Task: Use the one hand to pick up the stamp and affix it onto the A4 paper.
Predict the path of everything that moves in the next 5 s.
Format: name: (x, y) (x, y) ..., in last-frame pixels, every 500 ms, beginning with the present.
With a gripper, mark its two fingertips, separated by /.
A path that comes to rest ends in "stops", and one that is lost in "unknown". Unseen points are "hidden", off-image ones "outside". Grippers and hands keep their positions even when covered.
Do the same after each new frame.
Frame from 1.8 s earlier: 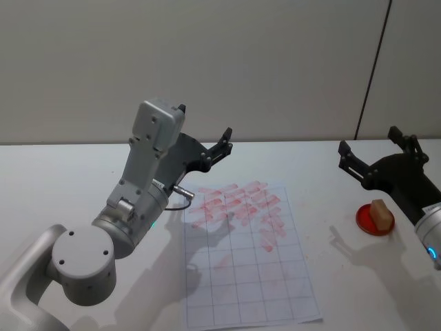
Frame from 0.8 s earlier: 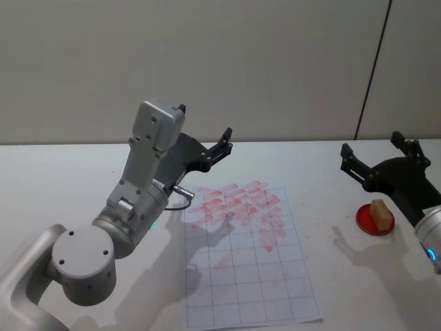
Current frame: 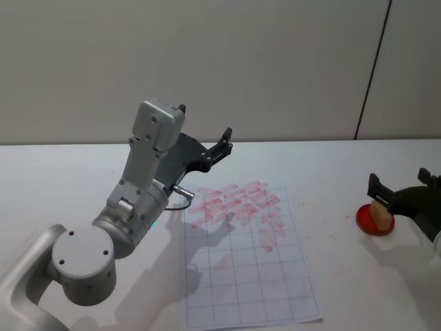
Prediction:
wooden stamp: (380, 214) (380, 214) (380, 214) (381, 215) (382, 215) (383, 216) (383, 213) (376, 192) (345, 173) (298, 195) (273, 223)
right gripper: (373, 174)/(422, 169) (371, 194)/(418, 189) (369, 207)/(411, 202) (372, 213)/(403, 208) (376, 215)/(396, 212) (379, 217)/(392, 214) (378, 215)/(392, 212) (372, 194)/(387, 191) (341, 176)/(356, 172) (296, 199)/(310, 192) (272, 227)/(285, 219)

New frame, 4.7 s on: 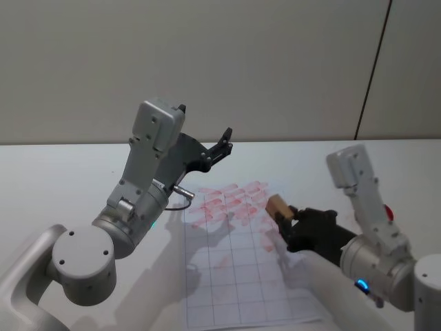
wooden stamp: (279, 210) (269, 232) (263, 244) (261, 246) (262, 245) (270, 221) (301, 190) (335, 184) (361, 189) (375, 198) (373, 205)
right gripper: (278, 214)/(291, 207) (268, 236)/(280, 228) (262, 247)/(274, 239) (260, 252)/(273, 244) (260, 252)/(273, 245) (267, 229)/(281, 222) (297, 198)/(312, 194) (330, 191)/(345, 188) (356, 196)/(372, 194) (367, 201)/(387, 200) (359, 200)/(391, 198)

